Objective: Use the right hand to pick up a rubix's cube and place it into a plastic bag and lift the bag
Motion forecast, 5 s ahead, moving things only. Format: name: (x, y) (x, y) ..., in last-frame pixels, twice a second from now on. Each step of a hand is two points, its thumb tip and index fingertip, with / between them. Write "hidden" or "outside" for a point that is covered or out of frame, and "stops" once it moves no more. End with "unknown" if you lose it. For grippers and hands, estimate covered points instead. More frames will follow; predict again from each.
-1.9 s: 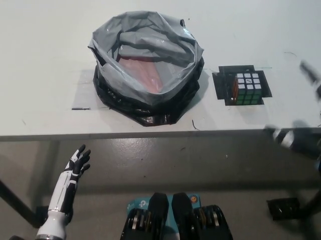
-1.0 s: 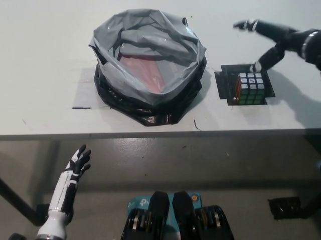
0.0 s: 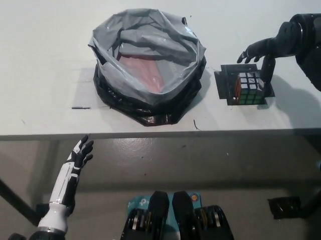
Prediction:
Rubik's cube: (249, 89) (249, 89) (249, 89) (249, 89) (249, 89) (249, 89) (252, 85) (253, 74) (246, 54) (229, 26) (185, 4)
left hand: (81, 153)/(87, 136) (81, 152)/(87, 134) (81, 152)/(87, 134) (81, 152)/(87, 134) (80, 151)/(86, 133) (80, 151)/(86, 132) (79, 148)/(86, 128) (79, 147)/(86, 128) (75, 150)/(83, 132) (73, 155)/(81, 136) (73, 159)/(81, 140)
right hand: (261, 90)/(238, 62) (262, 98)/(245, 70) (262, 98)/(244, 70) (258, 94)/(239, 63) (252, 98)/(235, 65) (248, 104)/(233, 71) (246, 97)/(238, 71) (242, 88)/(242, 62) (237, 62)/(239, 31) (222, 31)/(224, 6) (181, 6)/(182, 0)

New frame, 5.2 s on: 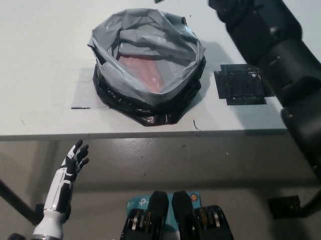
Rubik's cube: (164, 0) (145, 0) (155, 42) (149, 76) (137, 76) (137, 76) (137, 76) (137, 76) (138, 75) (138, 74) (142, 74)
black and grey plastic bag: (147, 67) (147, 67) (147, 67) (147, 67) (147, 67) (147, 67) (147, 67) (147, 67) (149, 67) (150, 66) (153, 64)
right hand: (163, 0)/(163, 0) (139, 4)/(139, 0) (149, 49)/(148, 18) (145, 74)/(138, 36) (133, 60)/(128, 16) (130, 42)/(127, 0) (160, 47)/(156, 2) (172, 52)/(170, 8) (183, 52)/(182, 14) (195, 49)/(197, 20) (199, 44)/(204, 12)

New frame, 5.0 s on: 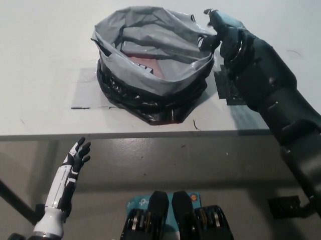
black and grey plastic bag: (153, 64) (154, 67) (151, 68) (147, 57) (143, 19) hidden hidden (144, 28) (143, 27) (151, 38) (162, 53)
left hand: (78, 158)/(84, 137) (78, 156)/(84, 136) (79, 157)/(84, 136) (79, 157)/(84, 137) (79, 157)/(85, 137) (79, 153)/(85, 134) (81, 150)/(87, 130) (82, 149)/(89, 128) stops
right hand: (199, 44)/(204, 12) (201, 47)/(207, 34) (199, 45)/(204, 40) (194, 18)/(200, 23) outside outside outside (178, 0)/(184, 0) outside (179, 9)/(183, 6) (195, 42)/(204, 16)

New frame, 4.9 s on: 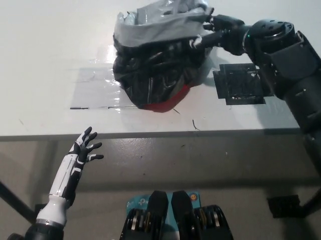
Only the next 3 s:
left hand: (84, 148)/(91, 127) (85, 147)/(91, 126) (85, 146)/(92, 126) (85, 137)/(93, 116) (88, 128)/(95, 109) (91, 150)/(100, 133) (91, 186)/(103, 168)
right hand: (191, 44)/(203, 20) (214, 34)/(207, 2) (218, 31)/(215, 2) (225, 61)/(233, 22) (221, 146)/(232, 77) (219, 187)/(235, 129) (222, 213)/(242, 163)

